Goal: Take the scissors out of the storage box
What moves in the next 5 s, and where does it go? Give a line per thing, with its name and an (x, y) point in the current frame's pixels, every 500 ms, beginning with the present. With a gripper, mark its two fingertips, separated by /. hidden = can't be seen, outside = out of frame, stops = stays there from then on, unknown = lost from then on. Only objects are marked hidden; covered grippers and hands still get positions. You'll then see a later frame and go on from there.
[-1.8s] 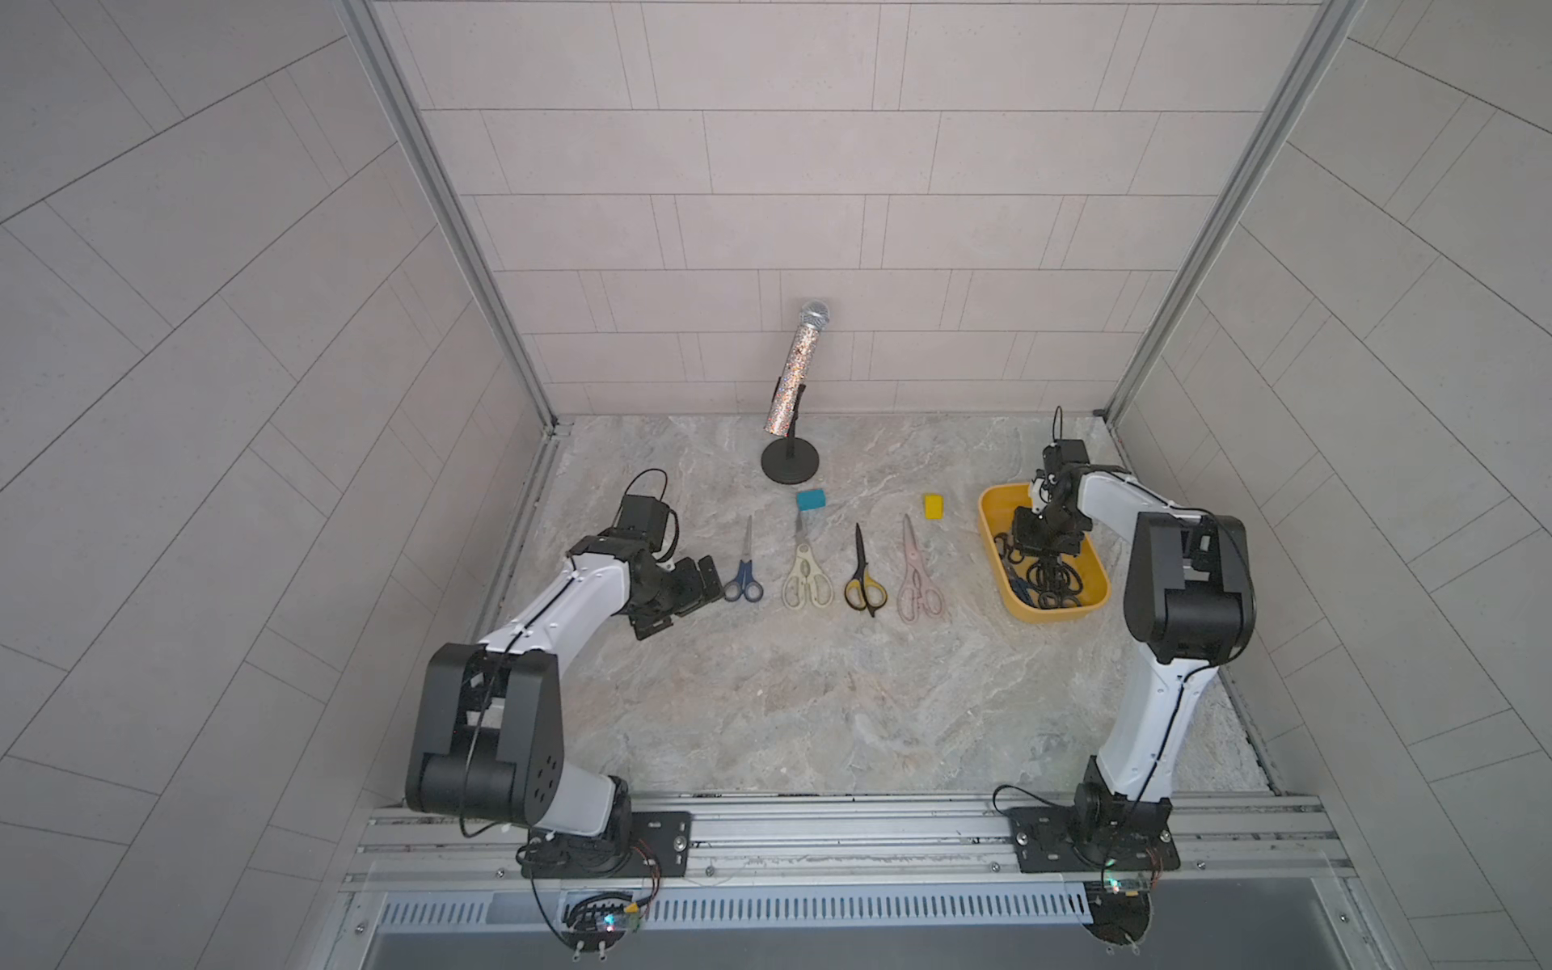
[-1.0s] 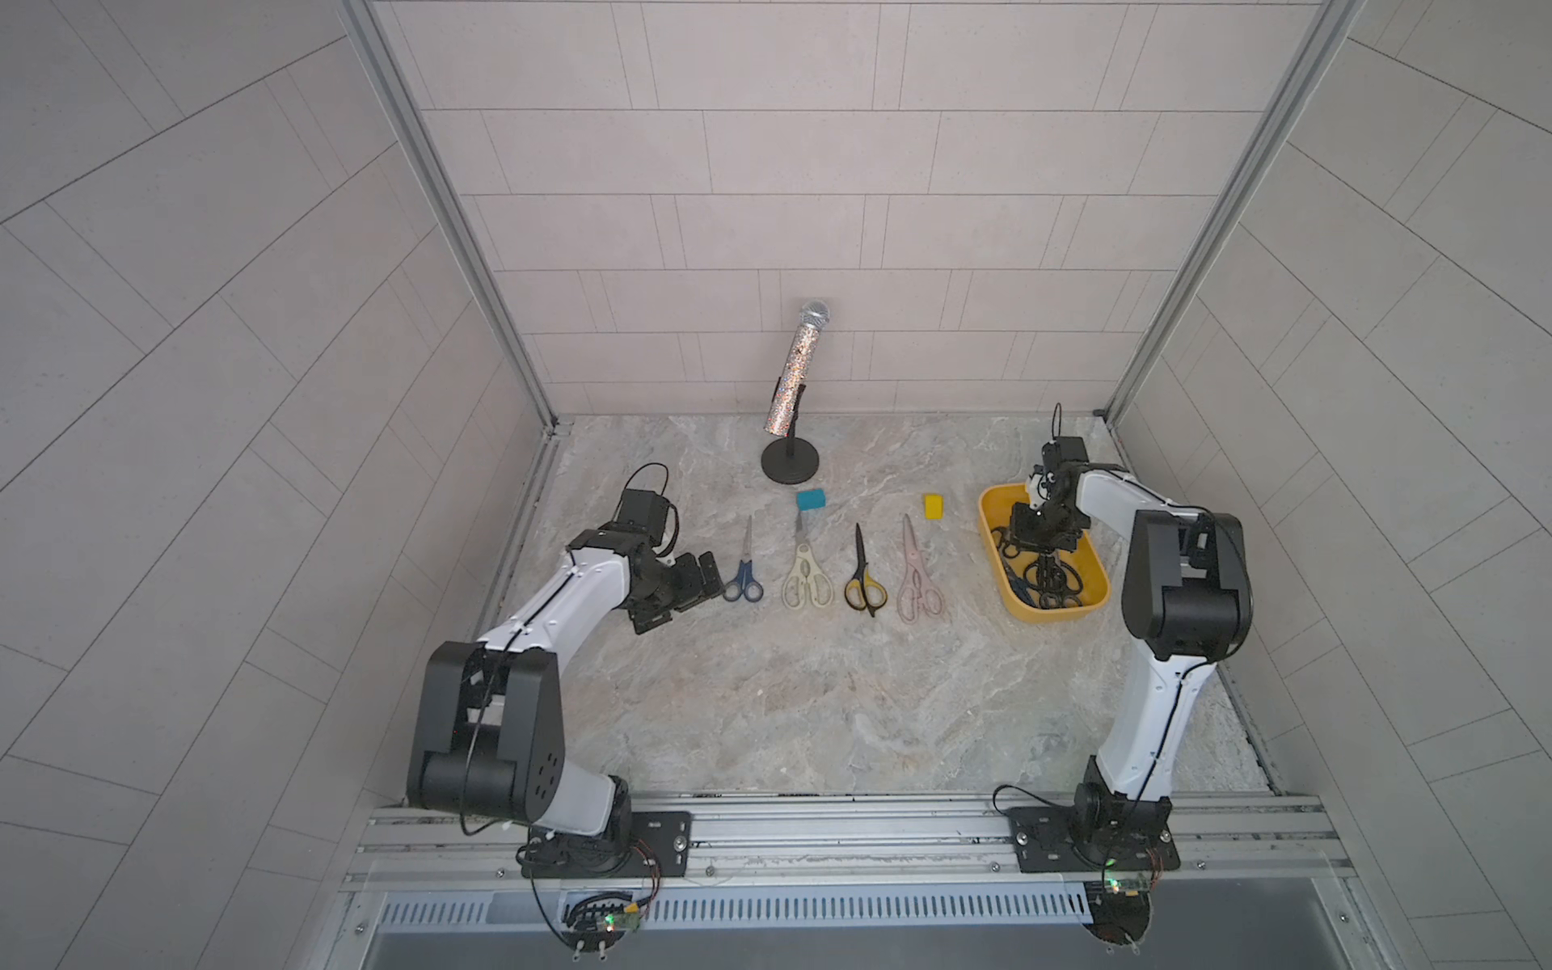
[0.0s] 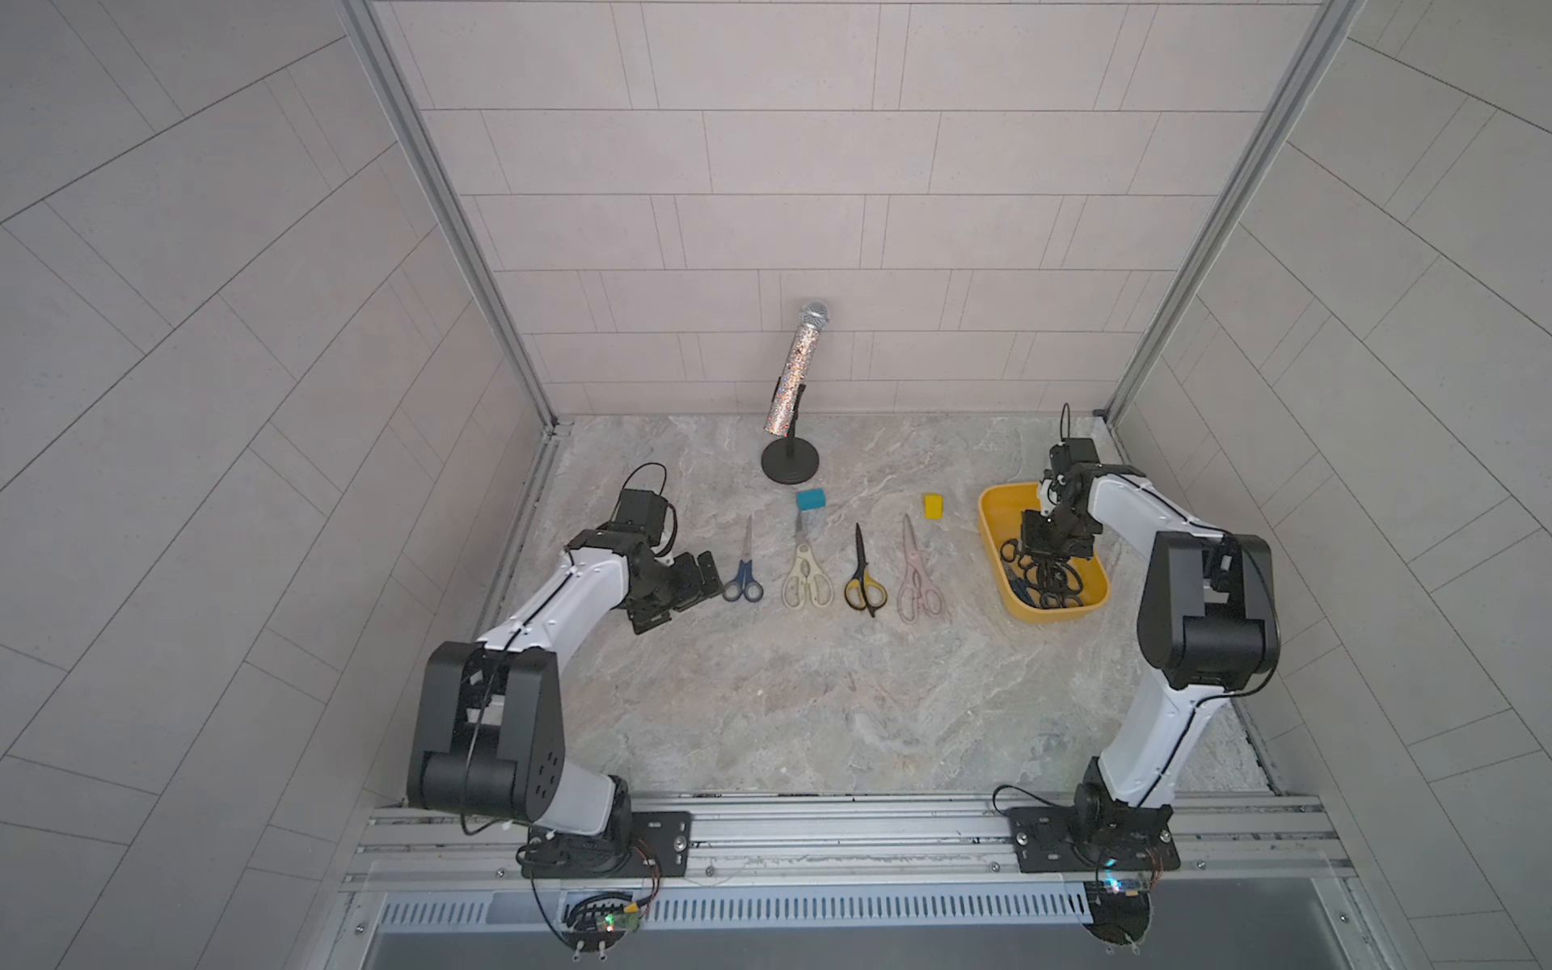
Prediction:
small black-handled scissors: (1028, 546) (1035, 529) (957, 549) (817, 653) (765, 709) (764, 717) (764, 720) (757, 716) (742, 698) (713, 679) (691, 673)
left gripper: (720, 589)/(708, 555) (718, 582)/(703, 546) (707, 579)/(689, 545) (671, 569)/(647, 537) (654, 565)/(629, 533) (651, 563)/(625, 531) (650, 563)/(623, 531) (647, 561)/(620, 529) (645, 563)/(618, 529) (643, 560)/(614, 529) (633, 561)/(604, 530)
right gripper: (1026, 543)/(1035, 553) (1033, 526)/(1043, 536) (951, 549)/(961, 559) (795, 625)/(809, 641) (739, 657)/(758, 675) (749, 687)/(772, 704) (761, 732)/(791, 749) (756, 735)/(785, 753) (744, 718)/(774, 732) (708, 691)/(728, 698) (684, 683)/(703, 692)

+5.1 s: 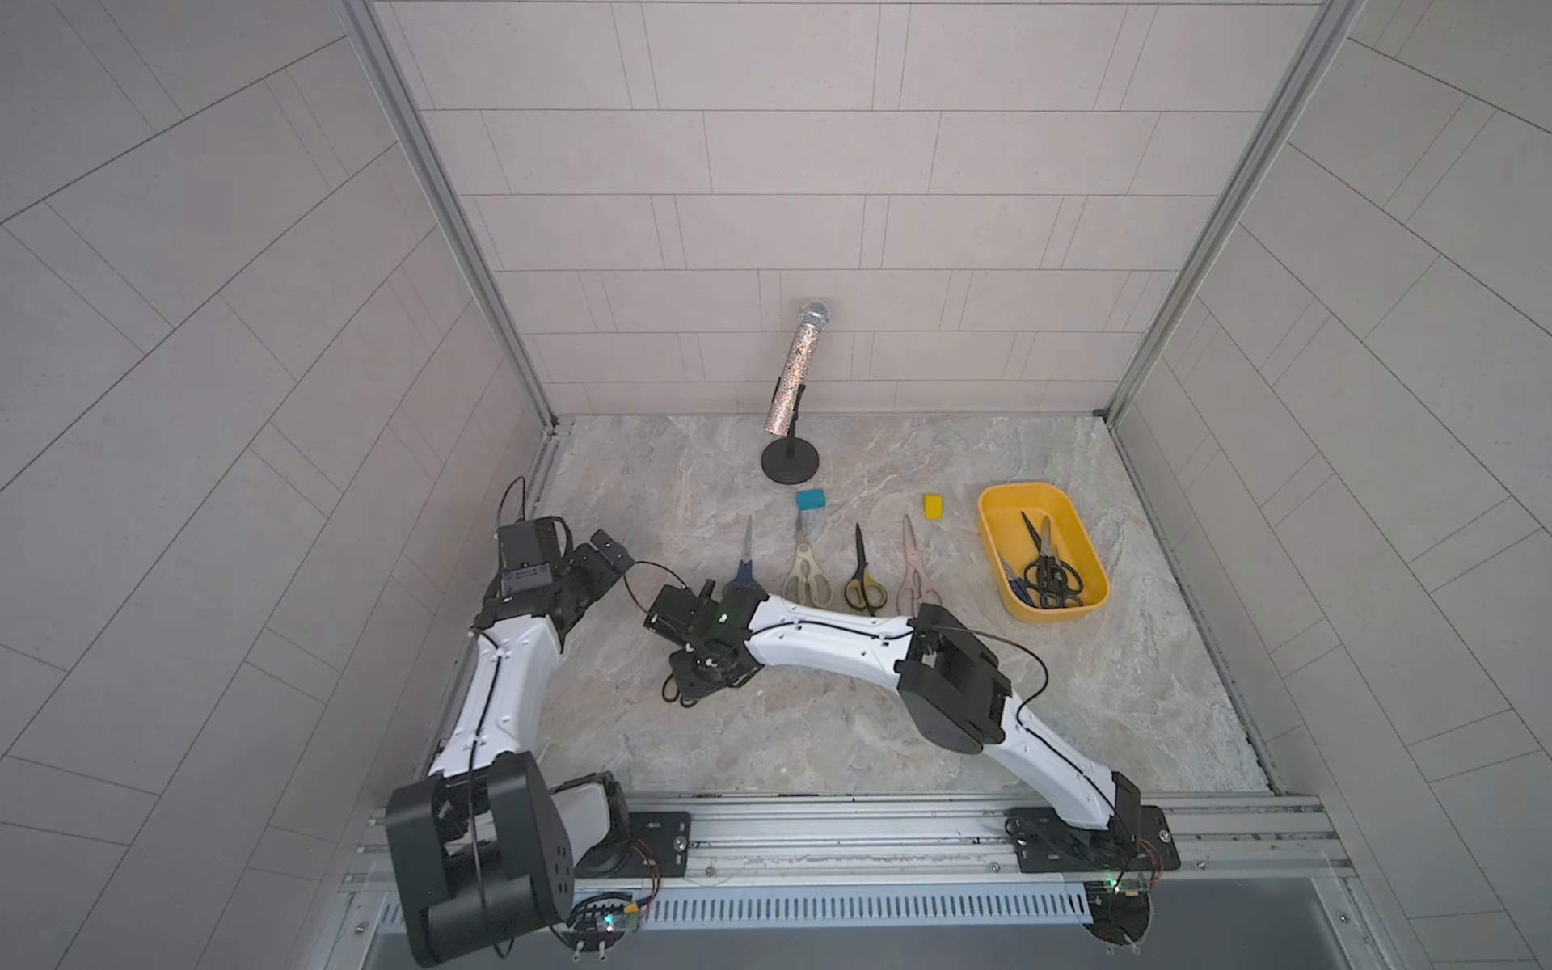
large black-handled scissors with silver blades: (1048, 565) (1048, 565) (1048, 565) (1048, 565) (1048, 565) (1048, 565) (1048, 565) (1050, 557) (1037, 546) (961, 548) (846, 620)
left gripper: (630, 563)/(601, 531) (630, 563)/(601, 531) (642, 563)/(612, 534) (698, 566)/(675, 535) (720, 574)/(703, 541) (720, 585)/(706, 550) (720, 593)/(708, 557) (712, 593)/(698, 557) (700, 592)/(682, 558) (694, 580)/(672, 549) (683, 577)/(660, 545)
right gripper: (681, 681)/(701, 691) (686, 657)/(706, 677) (731, 620)/(751, 643) (921, 543)/(944, 561) (1005, 526)/(1029, 541) (1019, 549)/(1044, 561) (1030, 568)/(1052, 578) (1033, 562)/(1050, 570) (1025, 553)/(1038, 560) (951, 564)/(965, 574) (835, 643)/(850, 651)

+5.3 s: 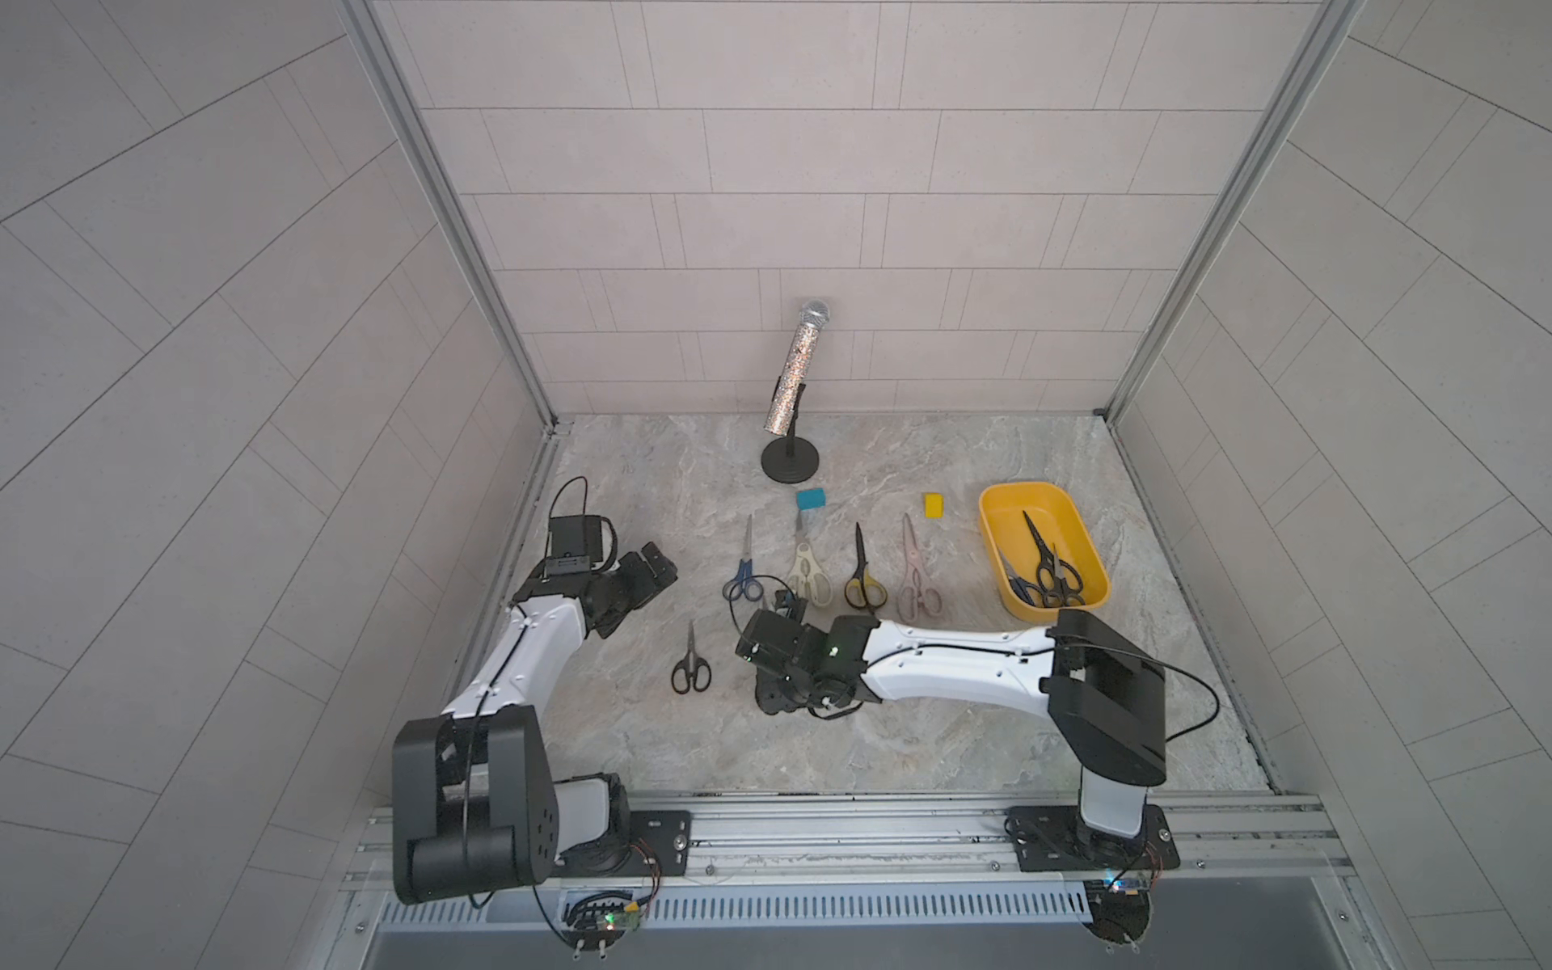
large black-handled scissors with silver blades: (776, 667) (754, 691) (744, 686) stops
left gripper: (677, 575)/(652, 543) (672, 572)/(647, 541) (669, 572)/(645, 541) (667, 572)/(643, 541) (674, 575)/(650, 543) (715, 589)/(696, 555) (732, 577)/(715, 543) stops
right gripper: (764, 694)/(778, 701) (744, 713)/(761, 720) (732, 706)/(757, 715) (720, 696)/(749, 711) (778, 621)/(805, 633) (953, 521)/(980, 538) (1027, 524)/(1053, 540) (1030, 547)/(1057, 560) (1027, 557)/(1053, 570) (1025, 552)/(1045, 565) (1023, 541)/(1037, 550)

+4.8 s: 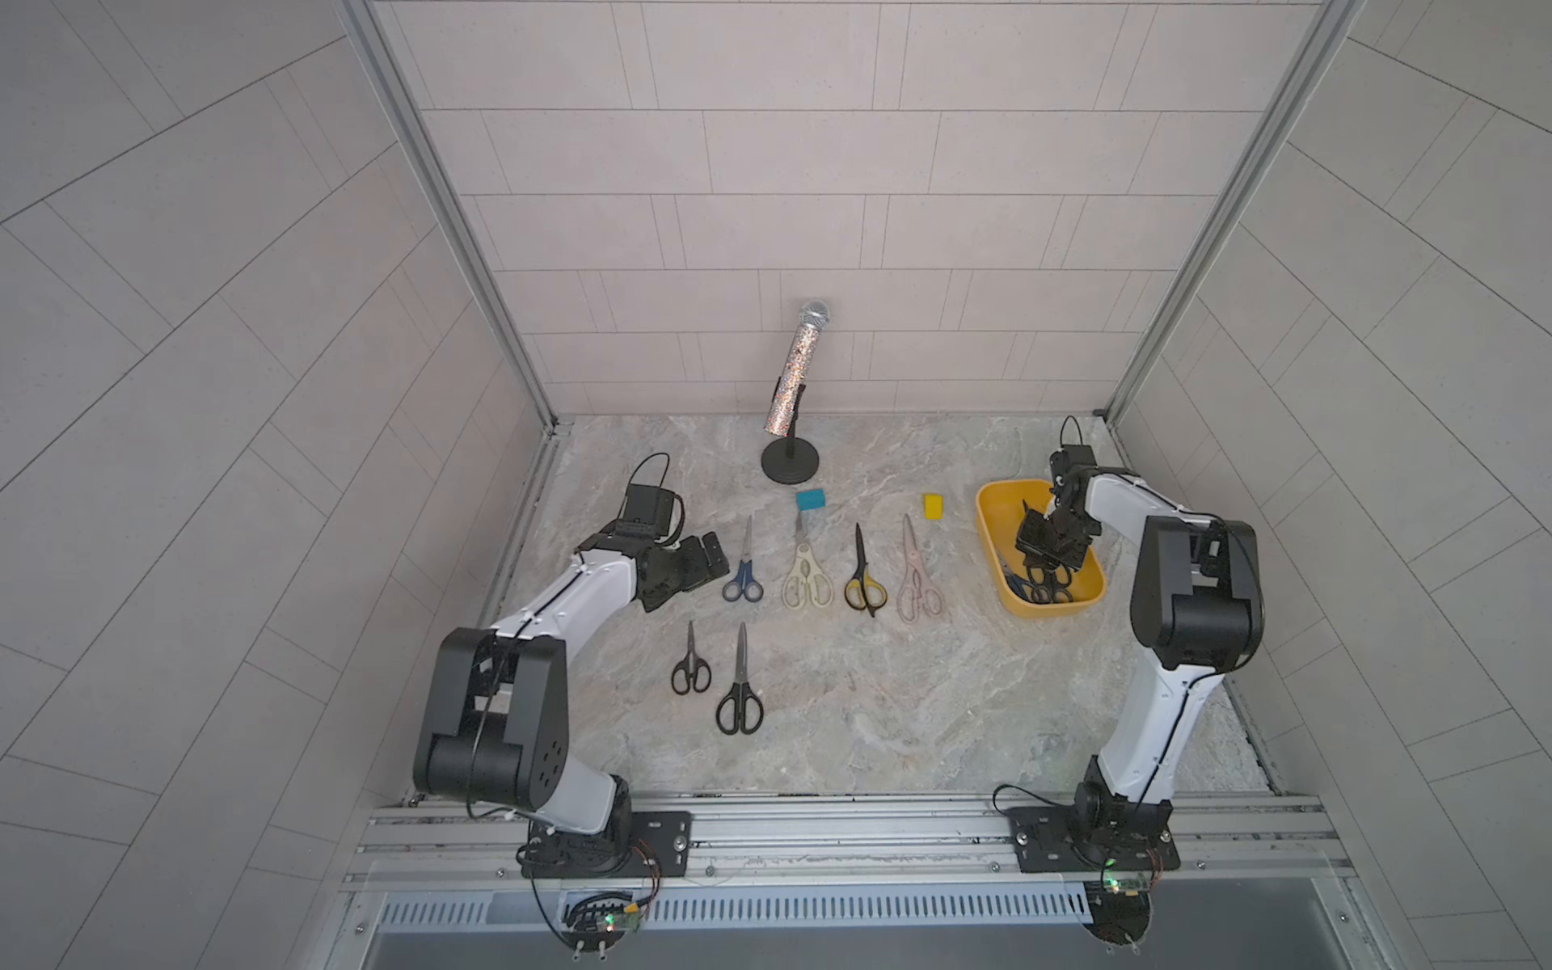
large all-black scissors: (1040, 548) (1036, 525) (1018, 505) (975, 492) (902, 599) (850, 663) (819, 682) stops
left gripper: (728, 570)/(713, 533) (726, 573)/(710, 537) (723, 577)/(706, 541) (715, 584)/(698, 548) (719, 570)/(700, 538) (719, 569)/(699, 536) (715, 568)/(696, 533) (709, 566)/(689, 530) (718, 573)/(698, 538) (737, 577)/(718, 543) (754, 522)/(735, 490)
right gripper: (1023, 548)/(1038, 558) (1023, 530)/(1036, 540) (1009, 513)/(1021, 523) (965, 504)/(977, 514) (886, 614)/(900, 623) (843, 687)/(859, 697) (816, 713)/(835, 724) (803, 701)/(828, 713) (850, 622)/(878, 637) (930, 523)/(957, 542) (998, 556)/(1027, 570)

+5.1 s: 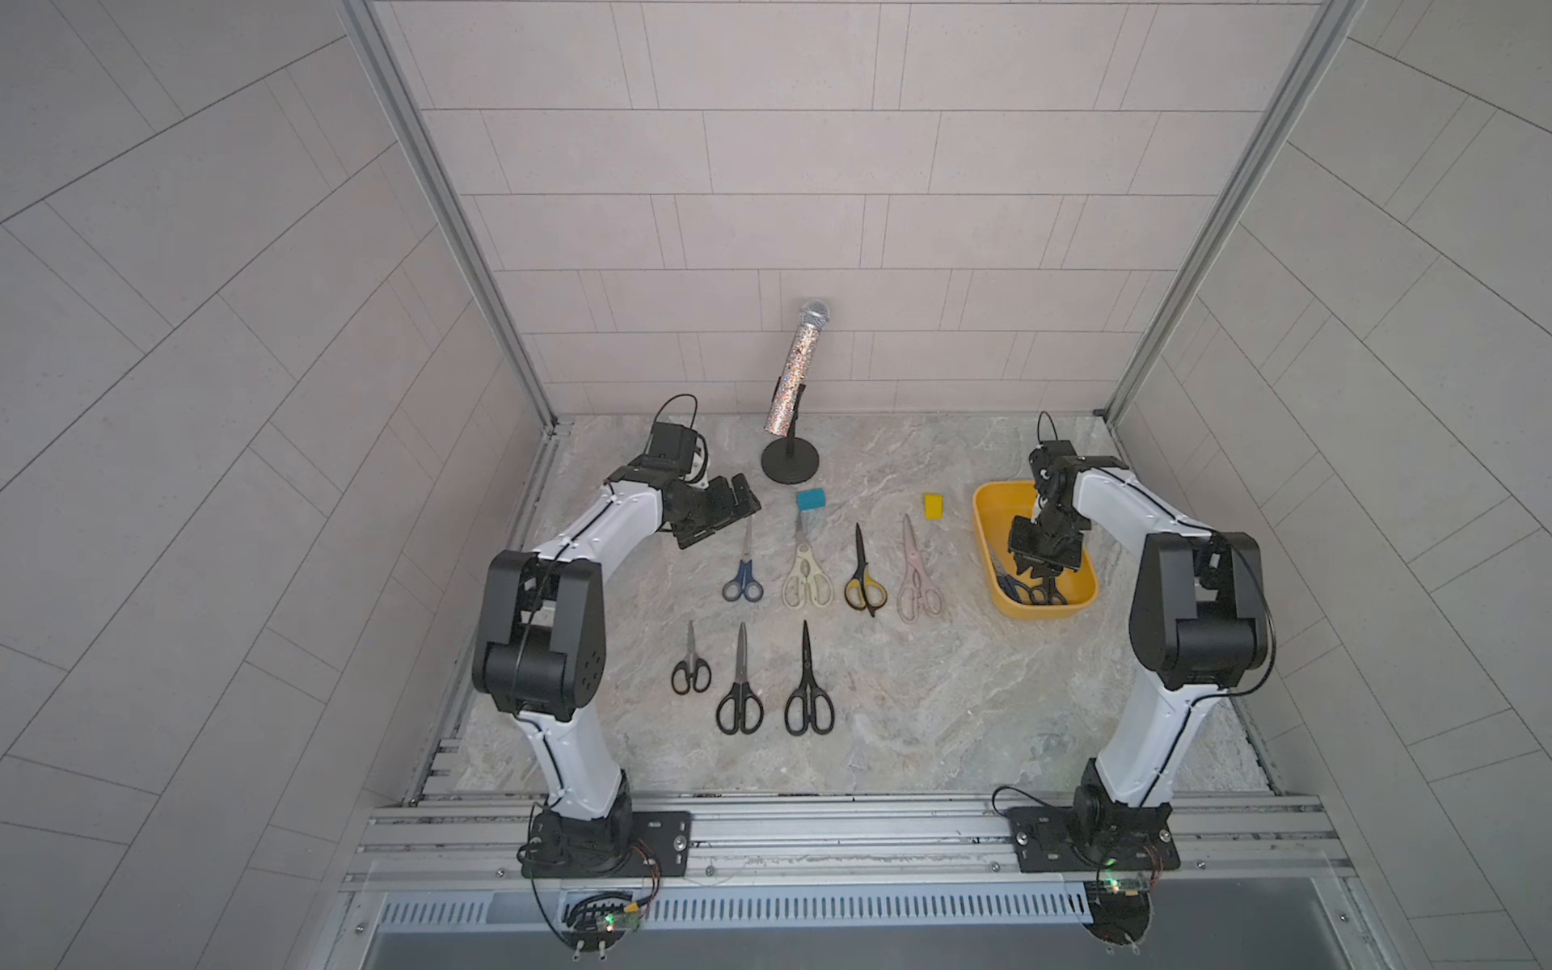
large scissors with blue-grey handles: (1009, 575) (1006, 563) (1002, 526) (1002, 526) (1002, 526) (1002, 526) (1001, 512) (971, 533) (924, 629) (889, 684) (875, 686)
left gripper: (759, 507)/(740, 475) (759, 514)/(742, 480) (752, 524)/(737, 490) (752, 525)/(737, 491) (752, 529)/(737, 495) (752, 529)/(737, 495) (747, 547)/(732, 511) (736, 569)/(724, 535) (736, 586)/(719, 552) stops
right gripper: (1016, 565)/(1045, 577) (999, 567)/(1026, 577) (999, 529)/(1023, 538) (996, 531)/(1019, 541) (995, 531)/(1013, 541) (997, 531)/(1011, 541) (994, 523)/(1009, 533) (966, 547)/(981, 557) (923, 652)/(937, 661) (889, 708)/(903, 718) (870, 704)/(896, 716)

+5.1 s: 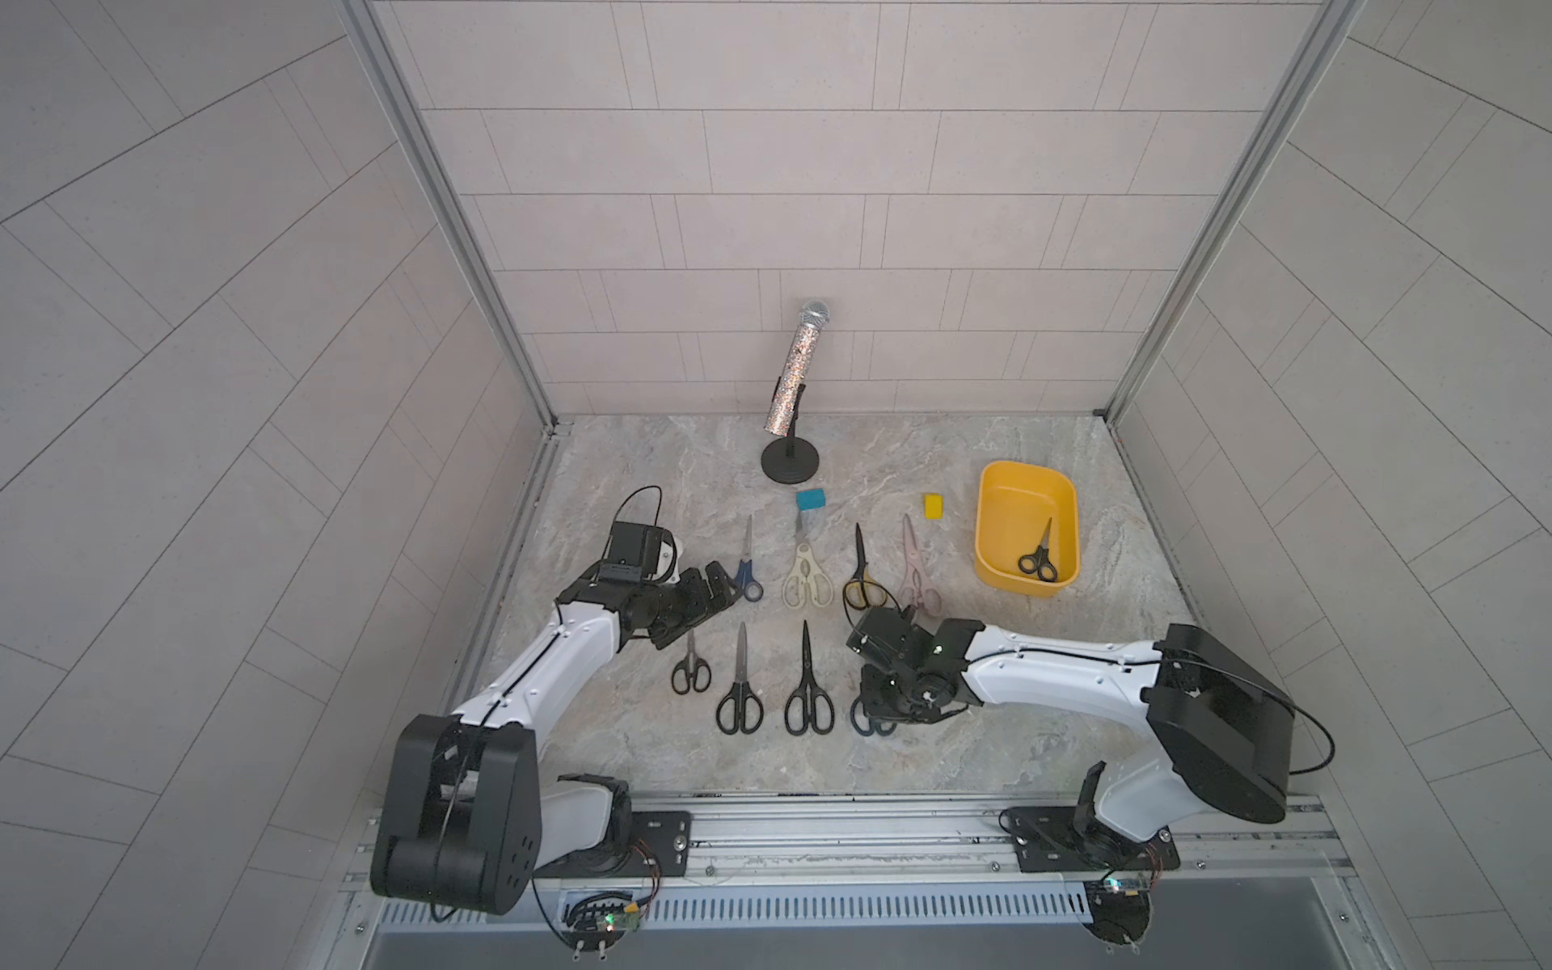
small black scissors: (1040, 555) (1040, 555) (1040, 555) (1043, 551) (1047, 543) (1044, 539) (1043, 541) (1048, 527) (1044, 522) (996, 616) (972, 706)
left gripper: (737, 594)/(715, 563) (735, 584)/(715, 550) (754, 545)/(736, 511) (759, 531)/(745, 496) (759, 533)/(747, 497) (758, 535)/(746, 500) (757, 543)/(744, 507) (748, 547)/(736, 512) (742, 553)/(728, 519) (751, 592)/(738, 556) (757, 623)/(742, 587)
right gripper: (868, 703)/(895, 715) (926, 616)/(953, 633) (996, 546)/(1024, 564) (1013, 531)/(1041, 547) (1018, 523)/(1045, 538) (1018, 523)/(1044, 538) (1016, 533)/(1040, 548) (1023, 525)/(1041, 538) (1021, 523)/(1038, 535) (976, 622)/(993, 634) (953, 715)/(970, 727)

